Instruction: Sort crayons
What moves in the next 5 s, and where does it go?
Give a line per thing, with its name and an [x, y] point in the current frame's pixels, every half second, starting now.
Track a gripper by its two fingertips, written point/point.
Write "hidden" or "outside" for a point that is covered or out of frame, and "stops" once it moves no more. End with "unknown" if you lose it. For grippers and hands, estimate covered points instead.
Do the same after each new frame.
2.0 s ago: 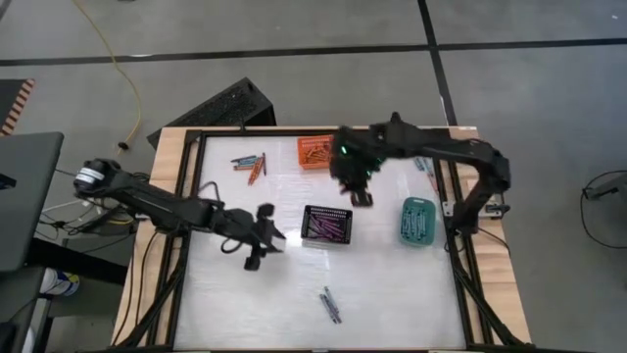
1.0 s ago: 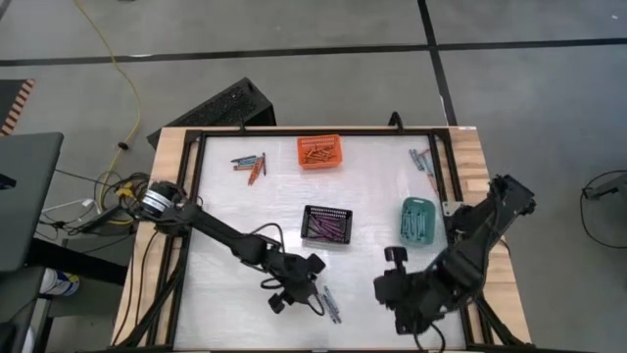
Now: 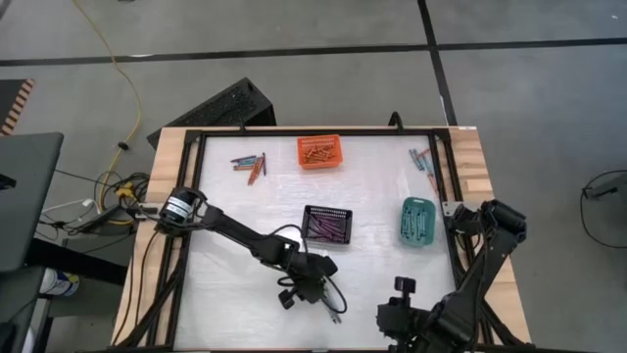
teal crayon: [328, 309] [328, 309] [330, 309] [324, 311] [310, 298] [321, 268] [323, 258] [322, 253] [321, 248] [320, 243] [319, 242]
robot's left gripper: [324, 296]/[320, 299] [324, 295]/[320, 299] [321, 297]/[318, 299] [308, 299]/[308, 300] [299, 289]/[299, 289] [312, 258]/[312, 258] [316, 251]/[316, 251] [305, 261]/[303, 266] [304, 254]/[301, 261] [304, 245]/[302, 252] [300, 243]/[299, 251]
robot's right gripper: [377, 314]/[378, 305] [376, 313]/[377, 304] [376, 312]/[377, 304] [376, 312]/[377, 303] [378, 307]/[379, 298] [376, 293]/[378, 285] [341, 282]/[342, 274] [340, 290]/[341, 282] [332, 278]/[336, 263] [330, 263]/[335, 250] [319, 264]/[325, 252]

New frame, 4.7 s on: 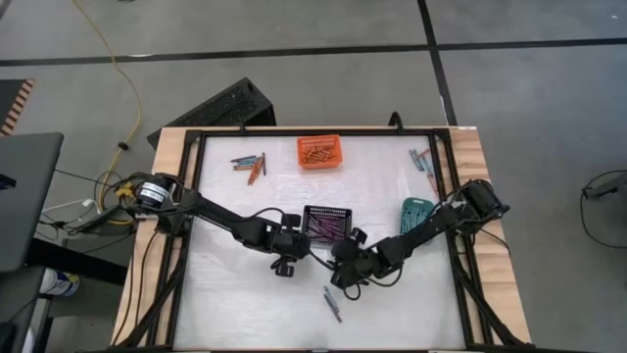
teal crayon: [319, 241] [319, 242] [319, 240] [319, 240] [320, 244] [322, 249] [330, 247] [337, 250] [342, 249] [345, 257] [360, 248]
black basket: [326, 225] [322, 220] [321, 219] [324, 214] stops
robot's left gripper: [302, 243]/[301, 251] [296, 242]/[295, 250] [301, 240]/[300, 247] [309, 240]/[308, 247] [309, 245]/[309, 251] [308, 248]/[308, 248] [322, 248]/[322, 248] [327, 248]/[327, 248] [314, 262]/[314, 262] [308, 263]/[308, 263] [305, 263]/[303, 268]
robot's right gripper: [328, 261]/[333, 249] [313, 268]/[319, 256] [329, 268]/[334, 256] [329, 271]/[335, 260] [330, 273]/[335, 262] [335, 276]/[340, 264] [356, 268]/[362, 256] [357, 266]/[362, 252] [345, 260]/[350, 248] [350, 260]/[350, 260] [365, 254]/[365, 254]

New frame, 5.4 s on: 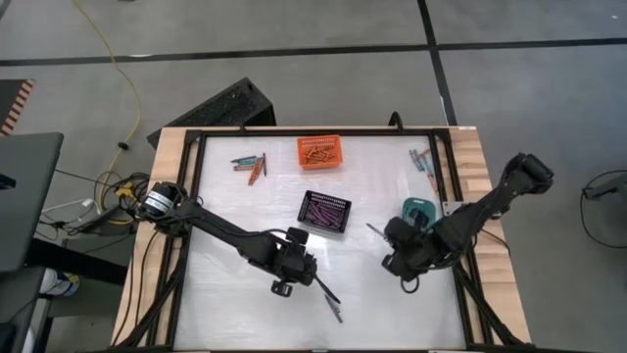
teal crayon: [379, 232] [397, 226] [411, 225] [414, 228] [415, 230] [415, 230] [415, 230] [415, 230] hidden [415, 230] [415, 230]
robot's left gripper: [303, 258]/[300, 269] [311, 255]/[308, 266] [298, 243]/[297, 255] [285, 243]/[284, 255] [285, 244]/[284, 256] [285, 244]/[284, 256] [285, 250]/[282, 262] [294, 269]/[289, 281] [315, 281]/[309, 291] [324, 283]/[318, 291] [326, 284]/[320, 291]
robot's right gripper: [387, 238]/[387, 238] [406, 232]/[406, 232] [418, 228]/[418, 228] [426, 228]/[426, 228] [431, 227]/[431, 227] [424, 232]/[424, 232] [421, 229]/[425, 227] [412, 226]/[418, 222] [384, 249]/[387, 241] [366, 300]/[366, 291] [356, 322]/[356, 313]

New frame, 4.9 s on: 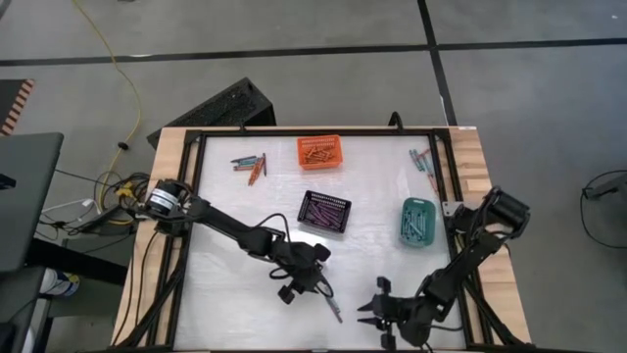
teal crayon: [332, 300] [332, 300] [332, 300] [332, 300] [334, 297] [336, 294] [336, 292] [336, 290] [337, 285] stops
robot's left gripper: [325, 285]/[319, 292] [329, 285]/[323, 292] [331, 285]/[325, 292] [329, 288]/[326, 291] [329, 288]/[328, 289] [331, 283]/[329, 285] [330, 278]/[329, 280] [330, 278]/[330, 278] stops
robot's right gripper: [358, 320]/[357, 311] [356, 322]/[355, 313] [355, 324]/[355, 315] [354, 323]/[354, 314] [352, 321]/[352, 312] [343, 300]/[344, 292] [343, 292]/[345, 279] [347, 298]/[349, 285] [343, 295]/[346, 282] [336, 288]/[340, 277] [336, 283]/[338, 278]

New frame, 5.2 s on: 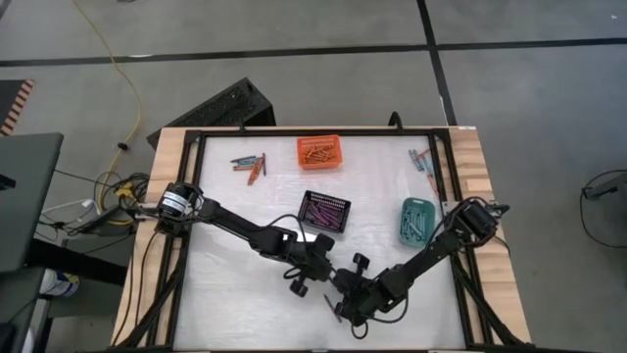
teal crayon: [338, 283] [362, 271] hidden hidden [413, 222] [413, 222] hidden [413, 222] stops
robot's left gripper: [329, 274]/[329, 274] [323, 268]/[318, 277] [324, 280]/[318, 290] [324, 289]/[317, 299] [326, 293]/[319, 303] [327, 295]/[319, 305] [330, 298]/[322, 307] [338, 304]/[330, 313] [334, 306]/[331, 310] [332, 304]/[332, 304] [334, 277]/[334, 277]
robot's right gripper: [339, 282]/[339, 281] [355, 266]/[356, 266] [395, 226]/[395, 226] [417, 220]/[417, 219] [420, 218]/[420, 217] [418, 217]/[422, 215] [411, 217]/[420, 212] [399, 227]/[406, 219] [394, 238]/[400, 229] [394, 240]/[399, 231] [393, 252]/[397, 242]

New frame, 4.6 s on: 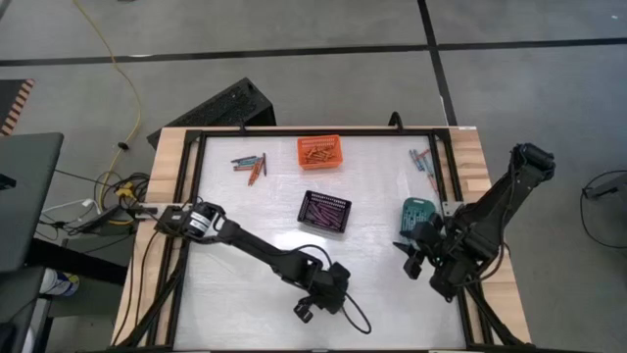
robot's left gripper: [333, 301]/[333, 301] [335, 270]/[335, 270] [335, 222]/[335, 222] [325, 201]/[325, 201] [327, 203]/[326, 205] [326, 200]/[323, 209] [321, 182]/[318, 193] [288, 179]/[285, 192] [273, 196]/[270, 209] [266, 211]/[264, 223] [260, 204]/[260, 215]
robot's right gripper: [394, 242]/[399, 233] [394, 255]/[397, 244] [399, 264]/[401, 252] [402, 268]/[404, 256] [403, 268]/[404, 256] [403, 268]/[404, 256] [402, 268]/[404, 256] [398, 272]/[399, 259] [387, 280]/[387, 266] [362, 267]/[361, 252] [337, 219]/[337, 207]

